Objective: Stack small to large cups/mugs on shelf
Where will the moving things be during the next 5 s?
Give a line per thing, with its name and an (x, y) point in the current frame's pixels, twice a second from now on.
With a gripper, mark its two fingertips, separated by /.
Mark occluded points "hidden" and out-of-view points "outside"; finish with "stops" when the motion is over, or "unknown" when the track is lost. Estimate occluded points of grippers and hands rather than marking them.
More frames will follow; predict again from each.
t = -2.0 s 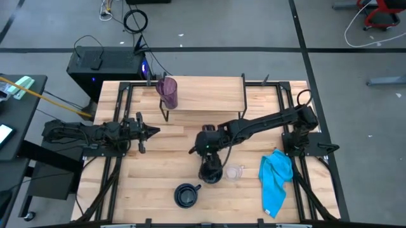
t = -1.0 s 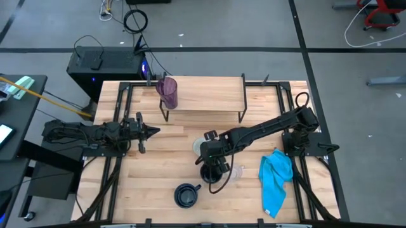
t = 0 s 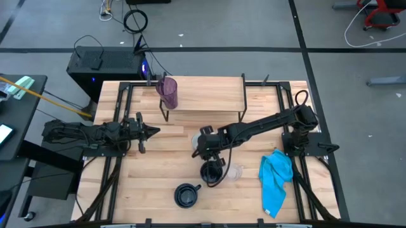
orange mug with white interior: (200, 144) (199, 143) (196, 142) (192, 132) (191, 116) (192, 104) (195, 96) stops
robot's right gripper: (204, 151)/(204, 150) (203, 150)/(203, 150) (199, 150)/(199, 149) (194, 141)/(194, 141) (193, 123)/(193, 123) (194, 109)/(194, 109) (196, 102)/(196, 101) (197, 101)/(197, 100) stops

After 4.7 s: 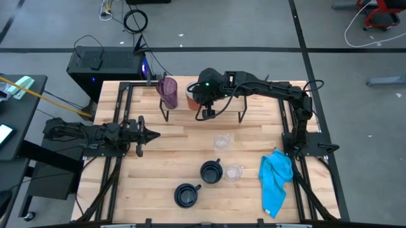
robot's right gripper: (195, 101)/(195, 100) (195, 101)/(195, 97) (195, 100)/(195, 94) (210, 92)/(211, 83) (215, 98)/(216, 90) (209, 99)/(211, 91) (208, 97)/(209, 90) (213, 97)/(215, 90) (211, 91)/(213, 85) (210, 87)/(212, 81) (213, 87)/(215, 82)

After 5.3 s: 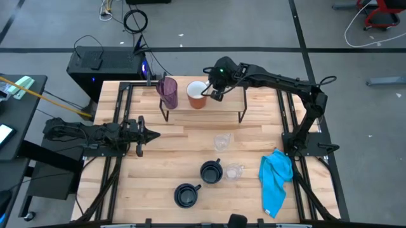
robot's right gripper: (211, 84)/(213, 79) (208, 80)/(210, 76) (212, 84)/(214, 80) (208, 85)/(210, 81) (206, 83)/(208, 79) (208, 84)/(210, 81) (207, 93)/(208, 90) (205, 92)/(206, 89) (202, 90)/(203, 87) stops

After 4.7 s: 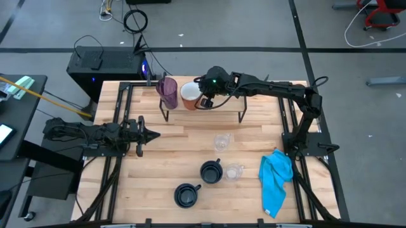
robot's right gripper: (200, 89)/(201, 86) (206, 94)/(207, 91) (203, 113)/(203, 110) (194, 123)/(194, 119) (195, 119)/(195, 116) (201, 113)/(201, 109) (199, 131)/(199, 127) (202, 166)/(201, 158) (208, 189)/(207, 179) stops

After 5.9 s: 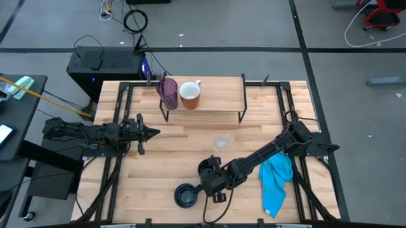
black mug: (209, 169) (210, 168) (210, 160) (209, 144) (213, 124) (214, 104) (214, 102) (213, 100) (213, 98) stops
robot's right gripper: (209, 182)/(209, 181) (211, 182)/(211, 181) (212, 175)/(212, 174) (214, 156)/(213, 155) (218, 135)/(218, 134) (218, 116)/(217, 115) (216, 109)/(216, 108) (217, 107)/(216, 105) (218, 107)/(217, 104) (219, 105)/(217, 99) (217, 104)/(216, 98)

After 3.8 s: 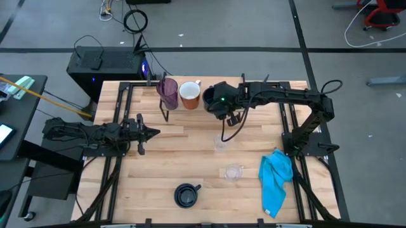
robot's left gripper: (160, 131)/(161, 132) (160, 131)/(161, 132) (160, 131)/(161, 132) (160, 131)/(161, 132) (160, 131)/(161, 132) (160, 131)/(161, 132) (161, 138)/(161, 139) (158, 159)/(157, 159) (159, 174)/(159, 174) (165, 188)/(163, 191) (173, 197)/(169, 202)
robot's right gripper: (217, 108)/(216, 105) (219, 106)/(217, 101) (218, 104)/(216, 99) (216, 104)/(215, 98) (217, 104)/(216, 98) (199, 143)/(200, 136) (189, 188)/(188, 181) (191, 196)/(190, 189) (200, 188)/(200, 181) (210, 174)/(210, 167) (223, 159)/(224, 152)

